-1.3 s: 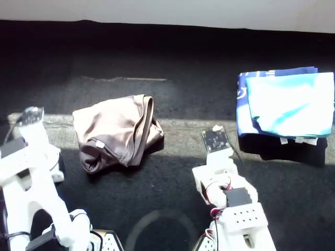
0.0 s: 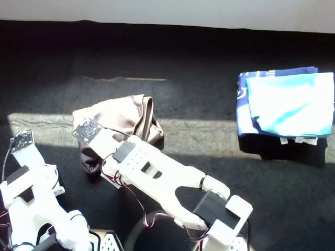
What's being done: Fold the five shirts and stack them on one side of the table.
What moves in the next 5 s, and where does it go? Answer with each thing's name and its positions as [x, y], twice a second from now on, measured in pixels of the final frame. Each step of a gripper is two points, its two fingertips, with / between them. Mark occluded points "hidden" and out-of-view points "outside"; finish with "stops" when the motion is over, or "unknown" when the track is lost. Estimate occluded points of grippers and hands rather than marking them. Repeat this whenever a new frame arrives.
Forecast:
right gripper: [110, 152]/[97, 165] [123, 148]/[113, 158] [135, 144]/[128, 152] [147, 141]/[143, 145] [144, 114]/[140, 119] [141, 88]/[136, 93] [149, 95]/[141, 99] [151, 107]/[145, 109] [150, 108]/[145, 110] [154, 94]/[149, 97] [152, 94]/[146, 95]

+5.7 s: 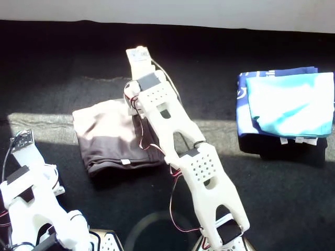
folded gray shirt: [118, 135] [120, 133] [122, 131] [122, 131] [123, 131] [124, 133] [125, 133] [125, 133] [125, 133] [128, 131] [157, 120]
left gripper: [46, 170]/[41, 173] [46, 170]/[41, 173] [46, 170]/[41, 173] [37, 175]/[32, 178] [24, 181]/[20, 185] stops
right gripper: [146, 114]/[140, 115] [146, 106]/[140, 108] [145, 98]/[139, 100] [127, 109]/[122, 112] [101, 135]/[96, 138] [107, 150]/[102, 154] [122, 118]/[117, 121] [136, 114]/[124, 116] [146, 120]/[130, 122] [147, 122]/[141, 123] [172, 108]/[167, 109]

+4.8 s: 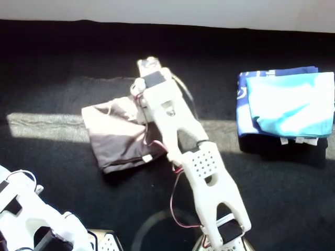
folded gray shirt: [131, 129] [195, 107] [250, 100] [281, 97] [287, 100] [290, 103] [289, 106] [289, 106] [291, 107] stops
right gripper: [152, 119]/[147, 120] [202, 92]/[197, 93] [257, 81]/[252, 81] [299, 82]/[294, 82] [314, 86]/[308, 87] [321, 89]/[315, 89] [321, 89]/[314, 88] [305, 75]/[297, 72] [317, 88]/[311, 86] [326, 85]/[321, 83] [316, 81]/[310, 79]

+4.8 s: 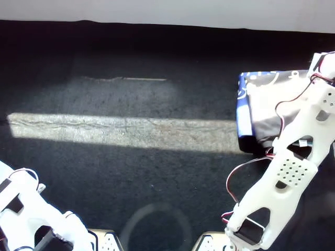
left gripper: [25, 178]/[21, 182] [25, 178]/[21, 182] [25, 178]/[21, 182] [25, 178]/[21, 182] [25, 178]/[21, 182] [29, 177]/[24, 181] [47, 173]/[42, 175] [61, 172]/[55, 173] [66, 177]/[60, 178] [76, 179]/[71, 180] [83, 179]/[78, 180]
right gripper: [323, 76]/[317, 74] [305, 90]/[300, 88] [288, 104]/[282, 102] [284, 106]/[278, 104] [283, 105]/[277, 103] [278, 110]/[270, 108] [253, 140]/[241, 139] [236, 164]/[226, 163] [233, 172]/[228, 171] stops

